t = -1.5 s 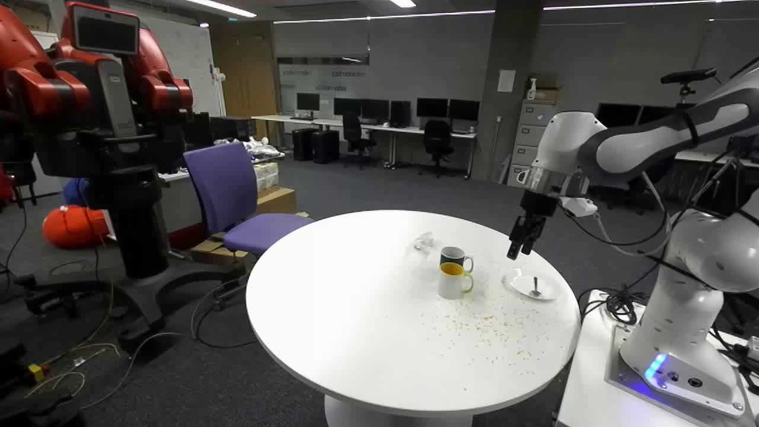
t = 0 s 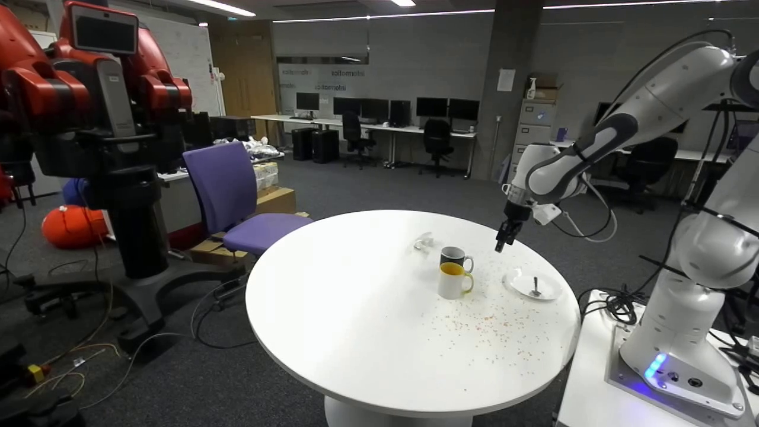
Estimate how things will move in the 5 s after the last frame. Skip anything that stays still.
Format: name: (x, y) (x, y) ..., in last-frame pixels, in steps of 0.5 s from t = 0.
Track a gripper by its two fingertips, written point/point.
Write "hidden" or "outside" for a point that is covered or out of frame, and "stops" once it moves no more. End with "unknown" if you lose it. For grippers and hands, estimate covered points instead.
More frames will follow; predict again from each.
gripper: (508, 243)/(498, 251) (505, 245)/(495, 252) (506, 245)/(499, 254) (486, 236)/(485, 248) (471, 241)/(477, 253) (468, 246)/(474, 259) (465, 247)/(465, 259) (466, 249)/(464, 262) (469, 254)/(467, 266) stops

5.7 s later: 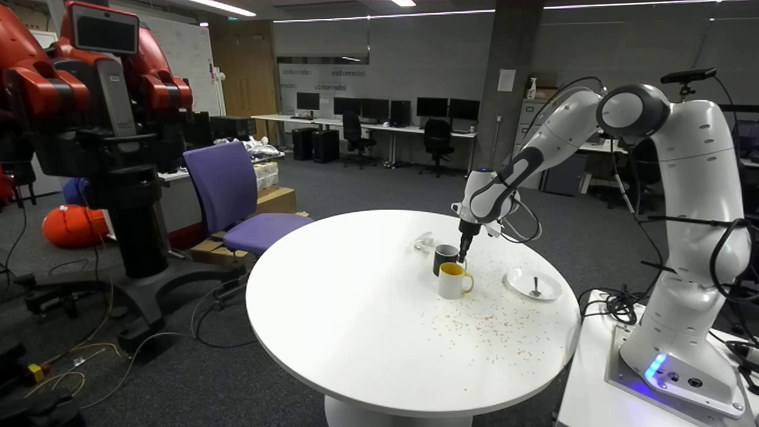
dark grey mug with white handle: (447, 261) (449, 260) (453, 259) (461, 249) (478, 234) (474, 226) (466, 228) (467, 232) (468, 235) (471, 237) (474, 238)
gripper: (461, 259)/(461, 262) (464, 259)/(463, 262) (468, 257)/(467, 259) (475, 246)/(475, 248) (492, 228)/(492, 231) (487, 220)/(487, 225) (480, 225)/(479, 229) (480, 227)/(480, 231) (481, 232)/(480, 237) (484, 235)/(485, 239) (488, 229)/(489, 234)

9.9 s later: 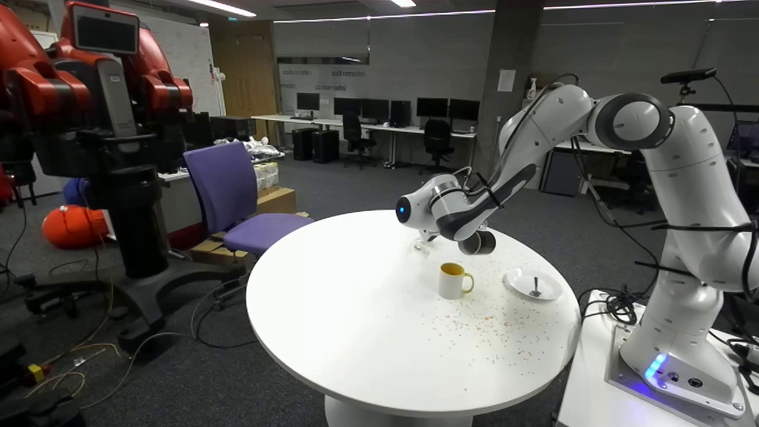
gripper: (473, 224)/(478, 225) (471, 227)/(475, 228) (471, 225)/(475, 226) (470, 222)/(475, 222) (470, 222)/(474, 222) (464, 224)/(469, 223) (462, 226)/(467, 226) (459, 229)/(464, 229) stops

